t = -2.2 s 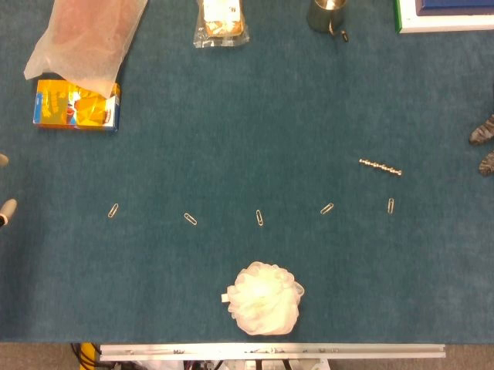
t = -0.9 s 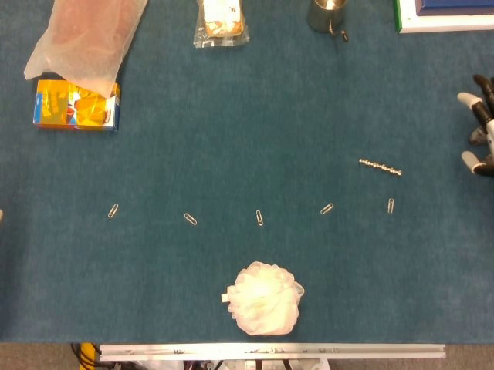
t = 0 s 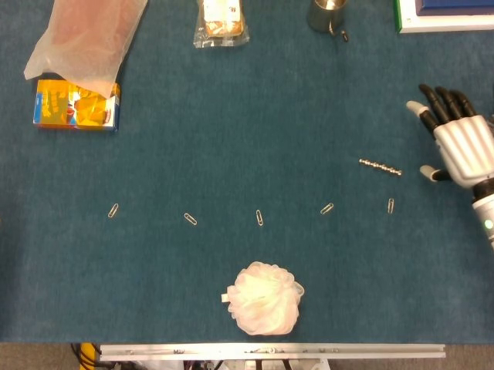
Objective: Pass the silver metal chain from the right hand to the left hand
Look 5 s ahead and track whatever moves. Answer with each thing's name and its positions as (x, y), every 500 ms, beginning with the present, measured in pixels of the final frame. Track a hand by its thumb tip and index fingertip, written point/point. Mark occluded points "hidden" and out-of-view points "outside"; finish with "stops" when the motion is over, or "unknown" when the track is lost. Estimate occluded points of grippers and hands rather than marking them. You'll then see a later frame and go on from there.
right robot hand: (422, 168)/(408, 104) (405, 173)/(386, 111) (395, 176)/(372, 115) (390, 177)/(367, 116) (395, 170)/(376, 109) (403, 157)/(390, 99) (387, 165)/(376, 138) (377, 173)/(368, 156) (376, 175)/(370, 162) (376, 174)/(371, 165) (376, 174)/(372, 166)

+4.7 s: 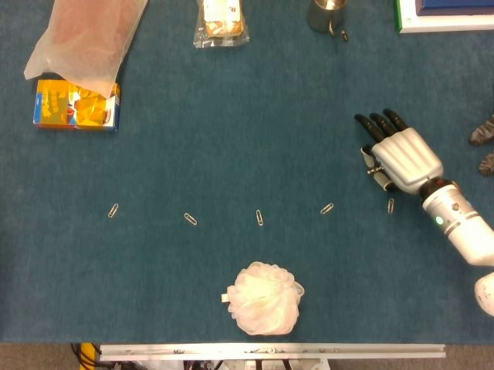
silver beaded metal chain: (387, 164) (388, 164) (388, 164) (385, 169) (387, 183) (390, 201) (380, 208) (349, 204) (320, 202) (293, 203) (270, 207)
right robot hand: (375, 174)/(371, 166) (376, 173)/(373, 166) (375, 173)/(372, 166) (373, 178)/(370, 170) (383, 188)/(379, 180) (391, 203)/(387, 194) (381, 210)/(377, 203) (349, 206)/(344, 199) (321, 204)/(315, 197) (296, 205)/(288, 199) (273, 209)/(266, 203)

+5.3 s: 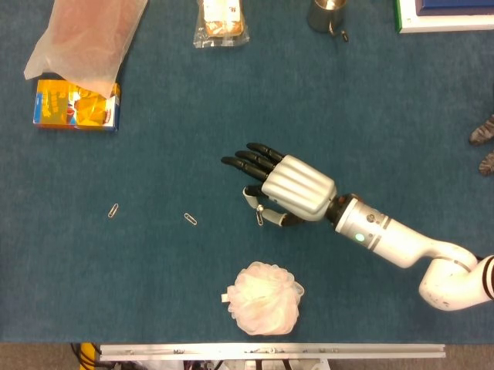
silver beaded metal chain: (260, 210) (256, 204) (239, 175) (219, 158) (203, 149) (183, 158) (175, 166) stops
silver paper clip: hidden hidden hidden hidden hidden (177, 146) (182, 149) (186, 150) stops
silver paper clip: (259, 217) (256, 208) (239, 180) (220, 164) (205, 155) (188, 150) stops
left robot hand: outside outside outside outside outside outside outside (38, 196)/(27, 131) (69, 183)/(58, 108) (108, 178)/(105, 101) (138, 178)/(144, 103)
right robot hand: (263, 212)/(256, 207) (258, 205)/(251, 200) (242, 177)/(235, 171) (222, 159)/(214, 153) (204, 148)/(197, 142) (196, 156)/(163, 120) (226, 146)/(177, 86) (314, 119)/(276, 48) (401, 104)/(380, 22) (429, 105)/(415, 20) (445, 107)/(437, 19)

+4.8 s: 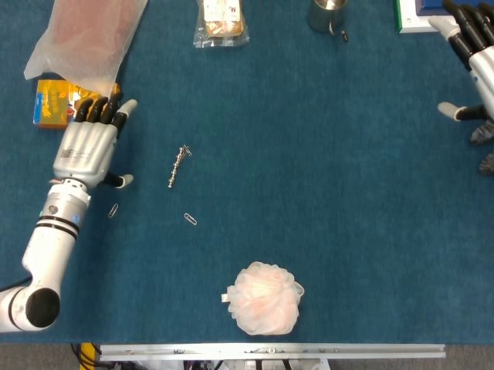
silver paper clip: (181, 156) (181, 156) (181, 156) (181, 156) (182, 156) (182, 156) (184, 164) (184, 165) (184, 167) stops
silver paper clip: (186, 150) (186, 150) (186, 150) (186, 150) (186, 151) (186, 151) (191, 162) (191, 163) (191, 167) (191, 168) (188, 172)
silver paper clip: (188, 150) (188, 150) (188, 150) (188, 150) (188, 151) (188, 151) (192, 162) (193, 164) (193, 168) (193, 168) (190, 173)
left robot hand: (131, 177)/(135, 101) (152, 181)/(161, 107) (166, 176)/(175, 103) (176, 180)/(184, 106) (179, 182)/(187, 109) (176, 182)/(184, 110) (161, 177)/(167, 106) (163, 178)/(169, 106) (158, 165)/(162, 91) (162, 171)/(168, 99) (155, 163)/(159, 92)
right robot hand: (440, 106)/(430, 20) (454, 107)/(451, 17) (462, 107)/(463, 16) (465, 107)/(469, 15) stops

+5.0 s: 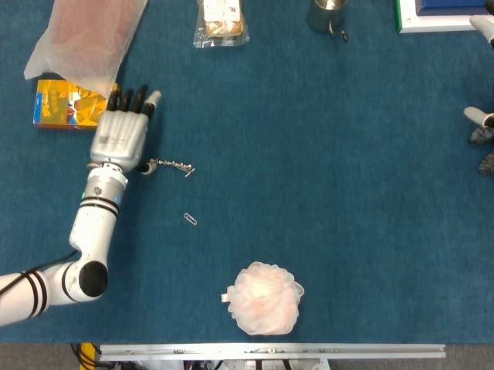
left robot hand: (155, 163)/(159, 92) (149, 156)/(154, 82) (141, 158)/(152, 96) (144, 171)/(149, 143) (152, 169)/(154, 146) (154, 161)/(155, 146) (155, 161)/(157, 152) (157, 163)/(161, 154) stops

